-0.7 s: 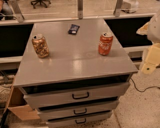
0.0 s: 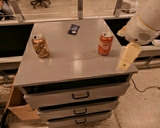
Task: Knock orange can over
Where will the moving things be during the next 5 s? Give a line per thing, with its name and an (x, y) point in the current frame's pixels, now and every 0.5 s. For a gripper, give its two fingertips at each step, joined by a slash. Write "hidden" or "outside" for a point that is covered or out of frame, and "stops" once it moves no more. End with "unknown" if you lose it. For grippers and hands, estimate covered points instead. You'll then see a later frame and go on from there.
orange can: (40, 46) (40, 46) (40, 46) (40, 46) (40, 46) (40, 46) (41, 46) (41, 45) (44, 41) (49, 34) (55, 33)
robot gripper: (121, 70)/(118, 34) (105, 66)/(104, 32) (90, 61)/(90, 30) (75, 58)/(78, 28) (61, 56)/(67, 28) (48, 55)/(56, 28) (40, 53)/(48, 31) (36, 50)/(42, 37) (38, 45)/(43, 35) (45, 39)/(49, 29) (52, 39)/(55, 30)

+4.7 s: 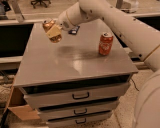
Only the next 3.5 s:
orange can: (52, 31) (57, 35) (62, 39) (65, 43) (64, 45) (63, 47) (61, 47) (59, 47)
robot gripper: (48, 36)/(52, 27) (54, 41)/(57, 32) (60, 45)/(62, 37) (64, 50)/(65, 41) (63, 52)/(64, 42) (64, 53)/(66, 39) (70, 51)/(71, 31) (76, 49)/(77, 24)

